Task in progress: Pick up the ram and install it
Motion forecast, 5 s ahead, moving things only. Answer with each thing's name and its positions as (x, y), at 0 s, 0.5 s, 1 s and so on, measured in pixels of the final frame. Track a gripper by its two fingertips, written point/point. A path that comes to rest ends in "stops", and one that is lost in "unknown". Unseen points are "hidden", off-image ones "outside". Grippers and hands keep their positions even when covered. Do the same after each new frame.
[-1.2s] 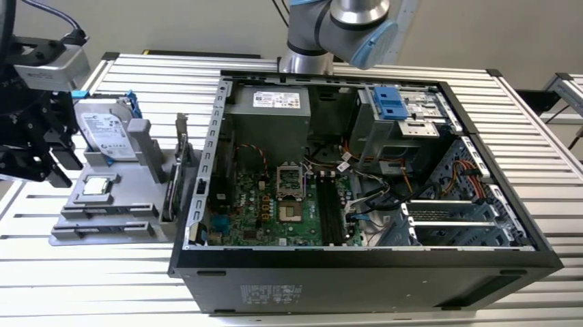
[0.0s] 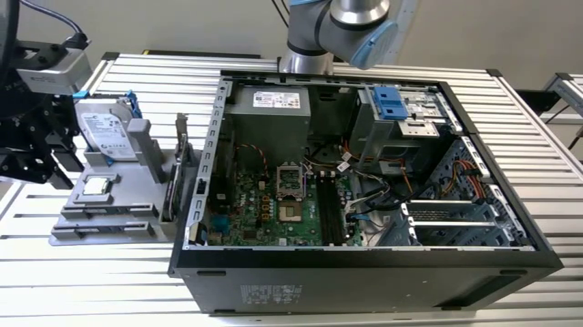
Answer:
gripper: (46, 201)/(79, 149) (47, 202)/(80, 150) (48, 203)/(81, 151) (48, 204)/(81, 152) (49, 205)/(82, 153) (50, 206)/(82, 153) (51, 206)/(83, 154) (52, 207)/(84, 155) stops

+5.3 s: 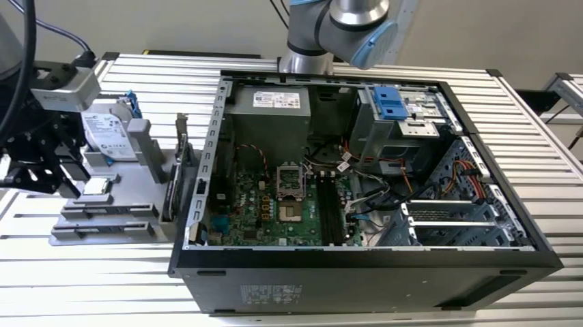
gripper: (55, 210)/(86, 159) (56, 211)/(86, 159) (56, 212)/(87, 160) (57, 213)/(88, 161) (58, 214)/(88, 162) (59, 215)/(89, 163) (60, 215)/(90, 164) (61, 216)/(90, 165) stops

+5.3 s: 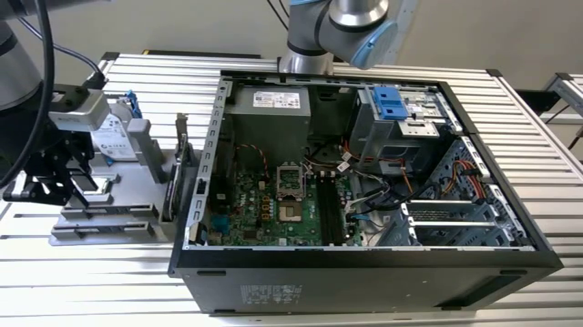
gripper: (65, 221)/(94, 170) (67, 222)/(95, 172) (68, 224)/(96, 173) (70, 225)/(97, 175) (71, 226)/(98, 176) (72, 227)/(98, 177) (72, 228)/(99, 178) (73, 229)/(100, 179) stops

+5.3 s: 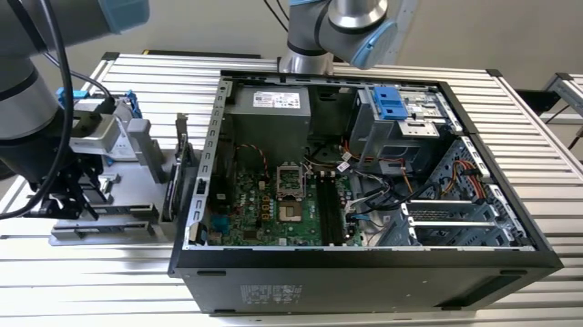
gripper: (77, 233)/(102, 184) (79, 235)/(104, 185) (80, 236)/(104, 187) (81, 237)/(105, 188) (82, 238)/(105, 189) (83, 239)/(106, 190) (84, 239)/(106, 191) (85, 241)/(106, 192) stops

